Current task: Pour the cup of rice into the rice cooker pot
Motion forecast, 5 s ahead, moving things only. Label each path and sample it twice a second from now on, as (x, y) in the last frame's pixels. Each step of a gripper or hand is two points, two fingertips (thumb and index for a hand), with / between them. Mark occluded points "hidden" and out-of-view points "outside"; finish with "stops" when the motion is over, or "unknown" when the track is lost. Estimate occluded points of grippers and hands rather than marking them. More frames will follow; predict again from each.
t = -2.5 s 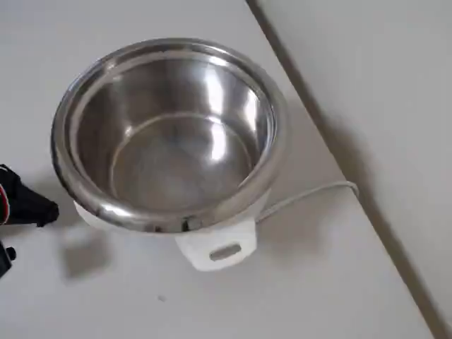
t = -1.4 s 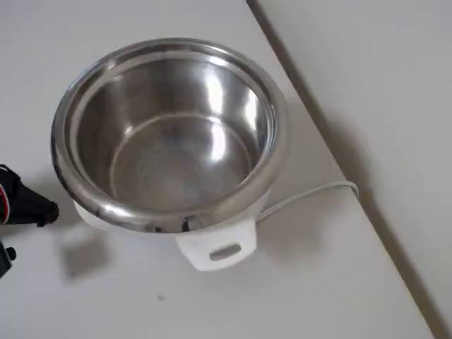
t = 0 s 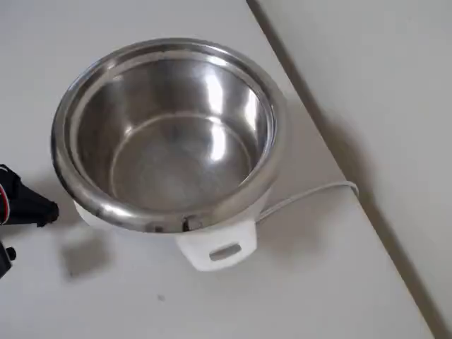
clear plastic cup: hidden hidden hidden hidden (50, 77) (60, 81) (69, 83) stops
white rice: hidden hidden hidden hidden (57, 79) (65, 86) (71, 93) stops
black robot gripper: (56, 215)/(56, 207) (56, 215)/(56, 207) (56, 215)/(56, 207) (56, 215)/(56, 207) (56, 215)/(56, 207) (56, 215)/(56, 207) (56, 215)/(56, 207) (59, 207)/(54, 196) (58, 178)/(37, 152) (58, 148)/(20, 108) (72, 128)/(33, 92)
human hand: outside outside outside (62, 64)/(76, 95) (52, 66)/(64, 91) outside outside outside outside outside outside

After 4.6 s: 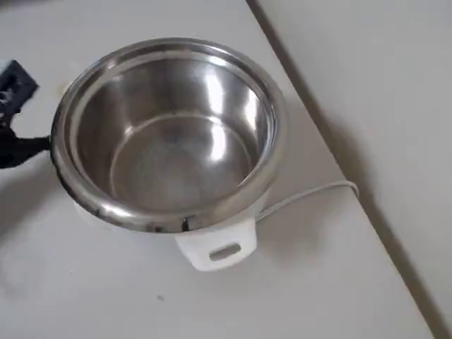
clear plastic cup: (69, 83) (69, 83) (69, 83) (82, 57) (96, 30) (109, 10) (124, 15) (138, 21) (150, 29) (153, 45) (132, 11)
white rice: (71, 93) (71, 93) (71, 93) (85, 65) (98, 37) (112, 19) (128, 39) (144, 58) (160, 87) (174, 152) (177, 165)
black robot gripper: (58, 142)/(17, 99) (76, 125)/(37, 90) (93, 107)/(56, 81) (108, 77)/(70, 54) (122, 47)/(83, 27) (136, 22)/(97, 8) (147, 14)/(114, 19) (157, 6)/(131, 30) (168, 5)/(148, 41) (181, 30)/(163, 54) (153, 15)/(138, 11)

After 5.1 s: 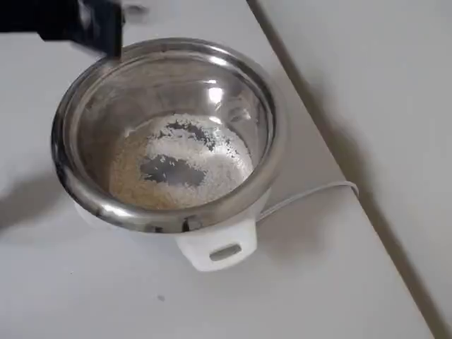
black robot gripper: (145, 10)/(131, 0) (126, 55)/(103, 39) (107, 100)/(76, 78) (88, 106)/(50, 71) (69, 101)/(25, 52) (49, 97)/(0, 34) (43, 140)/(11, 97) (36, 184)/(22, 160) (30, 218)/(30, 210) stops

